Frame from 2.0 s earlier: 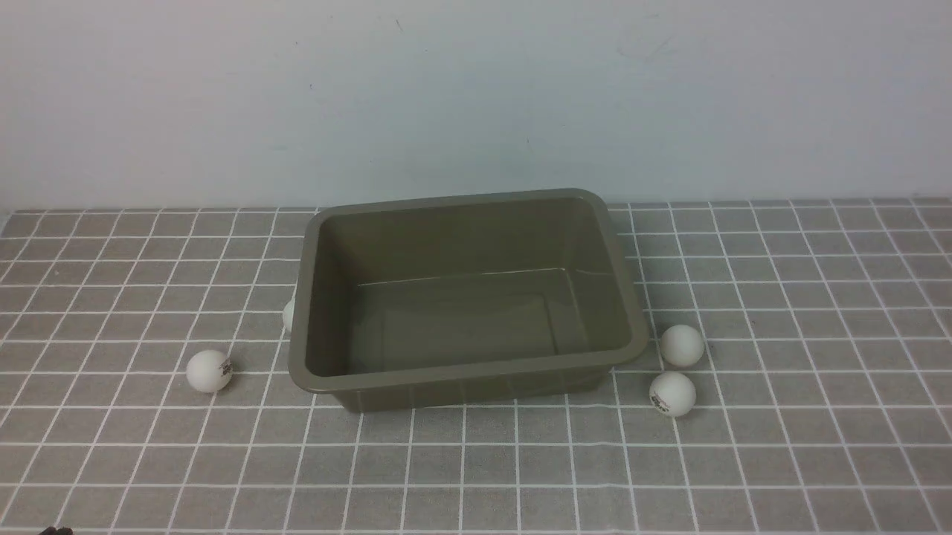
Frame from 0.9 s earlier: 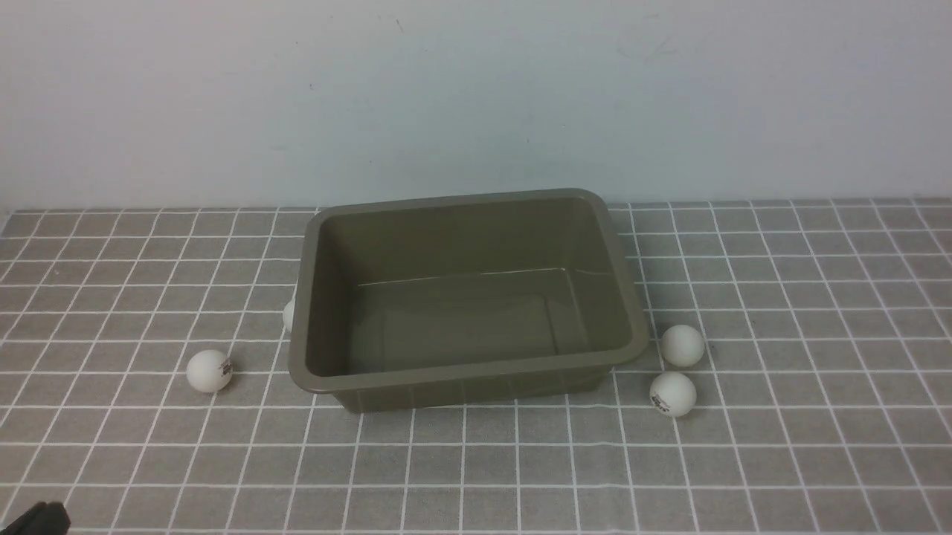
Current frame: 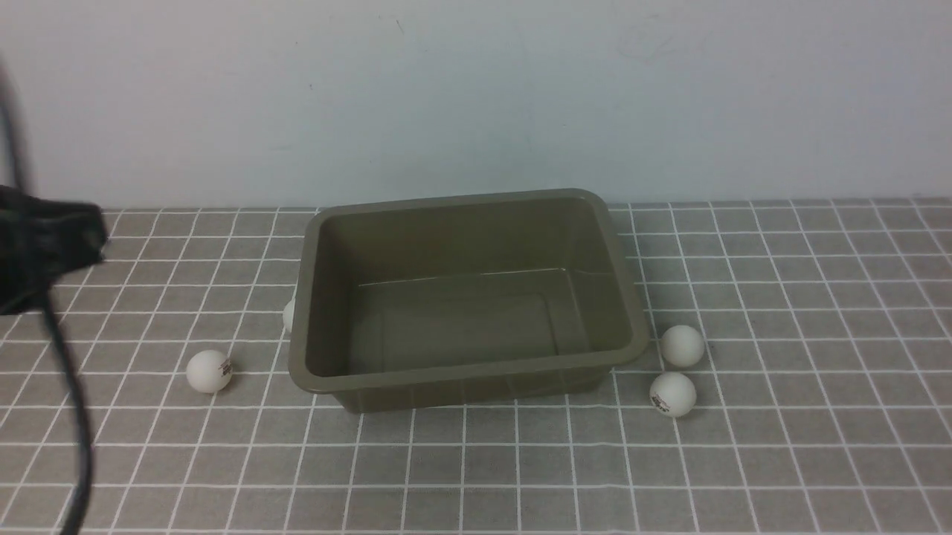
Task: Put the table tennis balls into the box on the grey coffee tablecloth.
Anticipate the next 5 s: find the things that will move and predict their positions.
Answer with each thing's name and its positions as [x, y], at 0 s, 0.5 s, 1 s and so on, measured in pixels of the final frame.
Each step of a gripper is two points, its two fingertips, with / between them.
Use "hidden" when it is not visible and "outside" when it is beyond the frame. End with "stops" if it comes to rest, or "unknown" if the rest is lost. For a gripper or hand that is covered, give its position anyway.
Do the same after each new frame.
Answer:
white table tennis ball: [210, 372] [210, 372] [210, 372] [198, 326] [261, 276] [399, 314] [459, 336] [537, 343] [476, 340] [427, 334] [398, 334]
white table tennis ball: [672, 394] [672, 394] [672, 394] [672, 394] [674, 394] [675, 395] hidden [503, 327] [494, 290] [501, 278] [526, 277]
white table tennis ball: [302, 317] [302, 317] [302, 317] [302, 317] [302, 317] [302, 317] [302, 317] [302, 317] [292, 317] [286, 228] [393, 225]
olive plastic box: [469, 299] [469, 299] [469, 299] [469, 299] [469, 299] [469, 299] [469, 299] [469, 299] [483, 297] stops
robot's left gripper: [91, 226]/[91, 226] [189, 354]/[189, 354] [163, 339]/[222, 343] [188, 377]/[226, 378] [293, 229]/[333, 231] [367, 289]/[424, 296] [130, 244]/[130, 244] [233, 297]/[273, 297] [276, 306]/[325, 306] [233, 233]/[267, 231] [395, 246]/[431, 255]
robot's right gripper: outside outside outside [887, 336]/[901, 336] [689, 369]/[747, 358] [658, 408]/[700, 400] [647, 347]/[686, 338] [536, 269]/[588, 260] [572, 255]/[629, 234] [708, 245]/[743, 235] [663, 336]/[714, 333]

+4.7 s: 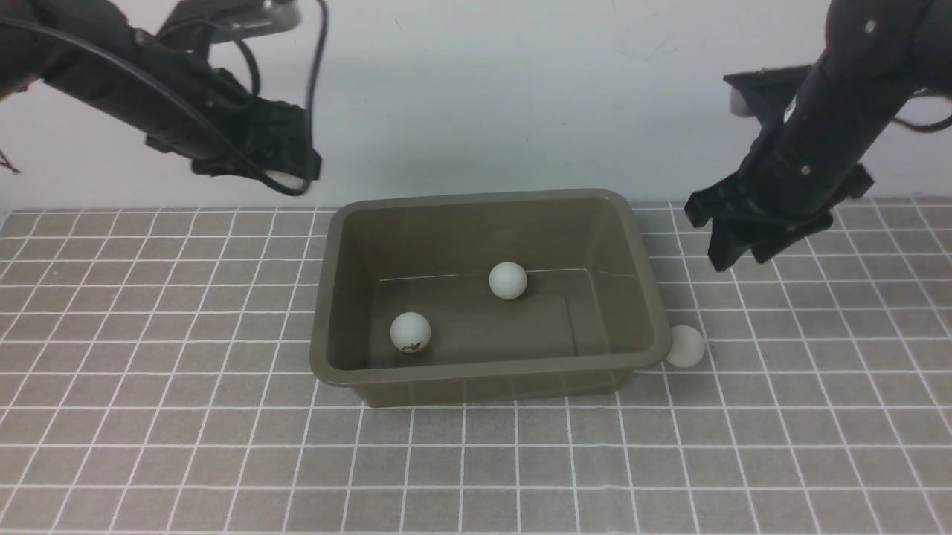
white table tennis ball: [411, 331] [389, 336] [376, 340] [378, 339] [383, 332] stops
white table tennis ball: [507, 279] [538, 275] [558, 271] stops
white table tennis ball: [284, 169] [465, 261] [572, 317] [573, 309] [578, 300] [574, 307] stops
white table tennis ball: [681, 346] [698, 330] [653, 288] [492, 293] [380, 372] [402, 372] [430, 368] [449, 364] [447, 364] [438, 364] [434, 364]
robot's left gripper: [277, 172]/[311, 170] [402, 238]/[457, 251] [240, 112]/[240, 112] [228, 217]/[228, 217] [258, 211]/[258, 211] [297, 188]/[297, 188] [179, 273]/[179, 273] [119, 432]/[119, 432] [57, 467]/[57, 467] outside outside
robot's right gripper: [719, 258]/[753, 252] [658, 354]/[711, 351] [655, 241]/[696, 243] [536, 233]/[599, 226] outside outside outside stops

